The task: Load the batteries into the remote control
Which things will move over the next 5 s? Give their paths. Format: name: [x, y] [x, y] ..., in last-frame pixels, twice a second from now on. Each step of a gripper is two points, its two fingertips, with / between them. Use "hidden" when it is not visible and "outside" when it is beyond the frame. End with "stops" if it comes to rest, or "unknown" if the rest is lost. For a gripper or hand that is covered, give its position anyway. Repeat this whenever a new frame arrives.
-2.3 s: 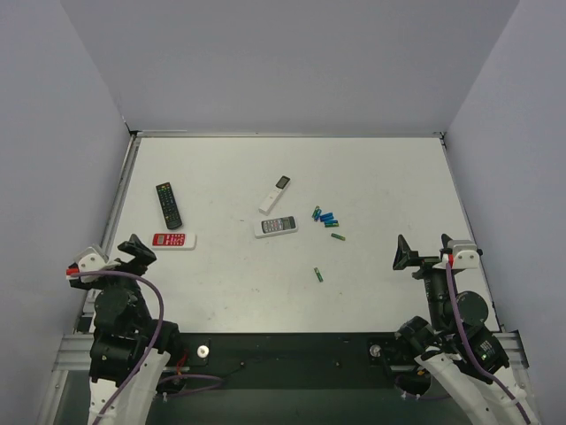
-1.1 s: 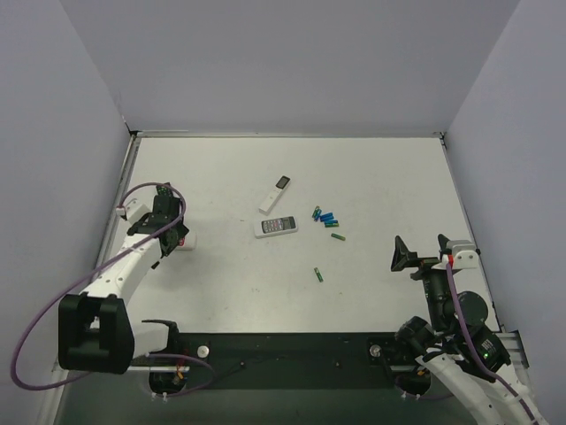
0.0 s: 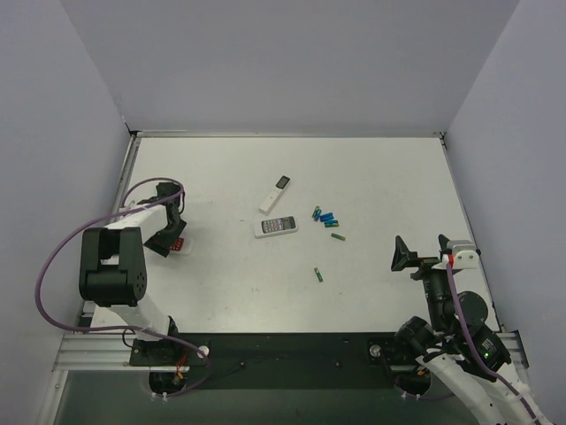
red and white remote control: [172, 243] [182, 257] [220, 225] [247, 221] [258, 220] [262, 229] [262, 234] [260, 237] [257, 238] [246, 253] [238, 246]
white battery cover: hidden hidden hidden [261, 241] [266, 243] [270, 251] hidden hidden hidden [259, 267] [256, 254]
robot's left gripper: [165, 256]/[176, 237] [175, 265]/[186, 248] [214, 228]/[226, 219] [247, 217]/[254, 218] [257, 216]/[261, 220] [254, 217]/[259, 223] [242, 219]/[258, 218] [252, 231]/[268, 228] [258, 231]/[261, 230] [239, 244]/[242, 242] [230, 238]/[230, 236]
robot's right gripper: [398, 236]/[436, 234] [399, 237]/[435, 232] [320, 246]/[346, 232] [274, 246]/[289, 241] [259, 240]/[265, 237] [259, 247]/[262, 244] [268, 257]/[278, 246] [269, 257]/[280, 246] [265, 261]/[276, 249] [264, 261]/[286, 238] [266, 244]/[287, 239]

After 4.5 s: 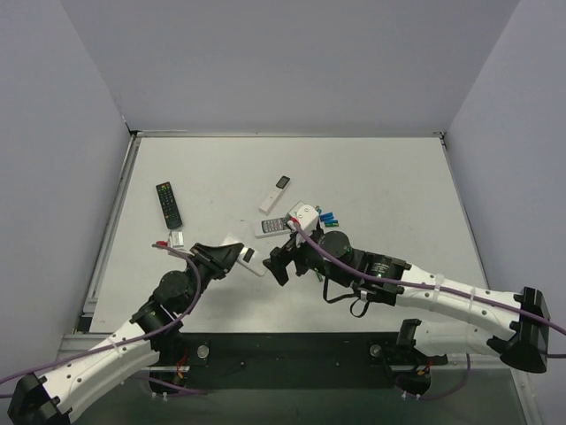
red and white remote control: [245, 254] [238, 245] [238, 243] [235, 240] [234, 238] [234, 237] [237, 238] [237, 239] [236, 242] [231, 249] [225, 253]
white battery cover: [259, 267] [256, 253] [256, 250] [254, 246] [253, 244] [253, 243] [256, 245] [256, 246] [258, 248] [270, 253] [279, 264]
robot's left gripper: [238, 245]/[241, 243] [230, 237]/[230, 235] [231, 234]/[230, 232] [227, 232]/[227, 230] [225, 230]/[224, 228] [226, 229]/[226, 227] [229, 229]/[229, 227] [224, 226]/[223, 224] [225, 233]/[225, 231] [224, 243]/[227, 241] [216, 245]/[218, 243]
robot's right gripper: [264, 260]/[288, 237] [264, 245]/[285, 240] [252, 247]/[265, 248] [256, 246]/[260, 247] [255, 244]/[260, 245] [253, 242]/[260, 243] [253, 242]/[256, 243] [251, 239]/[253, 240] [257, 246]/[259, 246] [272, 238]/[272, 238] [273, 257]/[273, 257]

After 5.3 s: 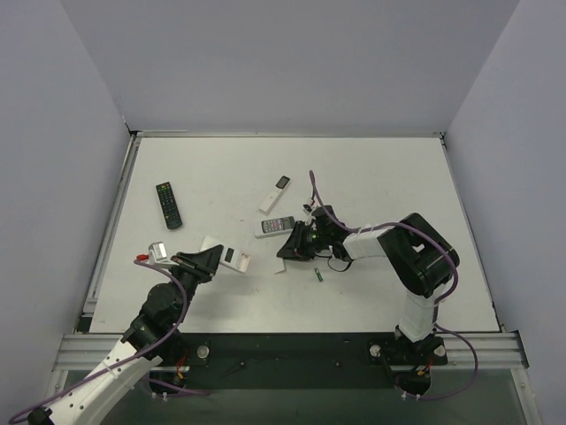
red and white remote control: [225, 254] [228, 255] [234, 257] [240, 260] [241, 261] [242, 261] [243, 260] [238, 251] [239, 247] [239, 243] [239, 241]
green battery: hidden hidden hidden [338, 236] [338, 236] [336, 239] [334, 243] hidden [276, 234] [265, 240] [261, 240]
robot's left gripper: [217, 247]/[220, 245] [220, 248]/[223, 246] [226, 250]/[229, 248] [232, 250]/[234, 249] [235, 252]/[237, 251] [236, 252]/[238, 251] [236, 251]/[238, 250] [231, 242]/[231, 241] [231, 239]/[231, 237] [231, 235]/[231, 233] [231, 232]/[230, 230]
robot's right gripper: [278, 256]/[280, 256] [290, 249]/[310, 251] [321, 247]/[344, 244] [329, 237]/[347, 232] [332, 235]/[342, 230] [332, 239]/[337, 236] [331, 242]/[332, 241] [298, 217]/[299, 216] [276, 225]/[276, 225] [265, 231]/[265, 231] [262, 232]/[262, 231]

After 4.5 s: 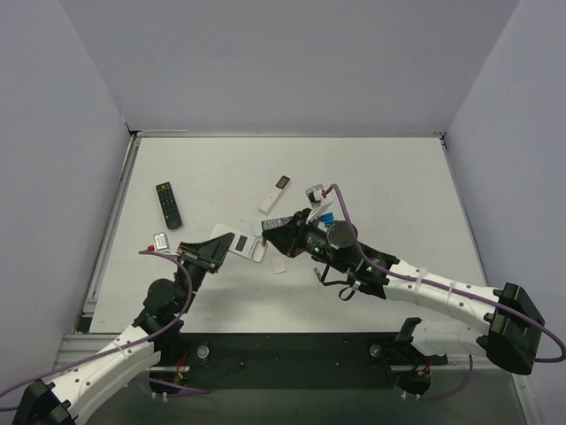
robot's right gripper: [265, 231]/[265, 231] [261, 232]/[262, 232] [258, 233]/[258, 233] [257, 235]/[257, 235] [256, 235]/[259, 234] [254, 237]/[261, 233] [259, 235]/[267, 229] [278, 250]/[285, 234] [269, 254]/[274, 239] [265, 254]/[268, 238] [264, 254]/[267, 238]

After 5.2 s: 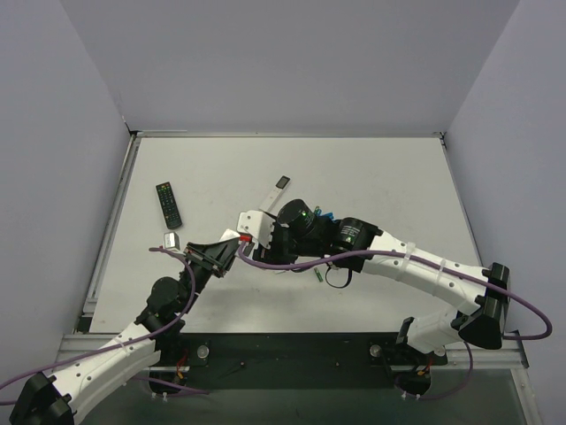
robot's right gripper: [264, 254]/[267, 238] [264, 253]/[267, 242] [265, 253]/[266, 248] [265, 252]/[265, 252] [263, 253]/[264, 251] [267, 248]/[270, 241] [258, 241]/[263, 236] [250, 249]/[253, 247] [252, 250]/[255, 247] [255, 249]/[257, 247] [264, 244]/[266, 242]

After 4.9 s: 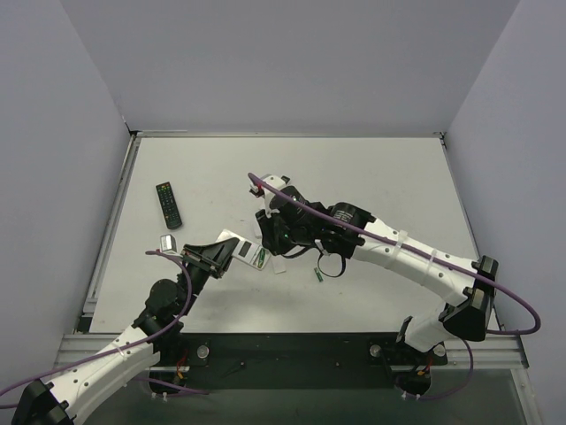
red and white remote control: [243, 250] [241, 250] [238, 255] [240, 259] [235, 256] [237, 260] [239, 262] [241, 263] [243, 262] [241, 255] [235, 244]
green battery: [261, 258] [258, 259] [256, 267] [273, 280] [294, 288] [308, 303] [324, 314] [338, 324] [347, 329] [354, 333] [360, 337]
robot's left gripper: [237, 240]/[236, 238] [236, 240]/[235, 238] [230, 248]/[233, 247] [234, 249]/[240, 248] [228, 248]/[234, 247] [230, 251]/[235, 250] [233, 253]/[237, 252] [235, 254]/[239, 253] [237, 256]/[241, 255] [235, 247]/[238, 245] [225, 234]/[227, 232]
robot's right gripper: [264, 244]/[266, 242] [270, 240]/[274, 237] [291, 255]/[296, 253] [288, 257]/[292, 256] [294, 273]/[299, 271] [304, 291]/[311, 289] [307, 291]/[313, 289] [319, 273]/[326, 271] [319, 281]/[322, 280] [316, 281]/[317, 281] [283, 251]/[283, 251]

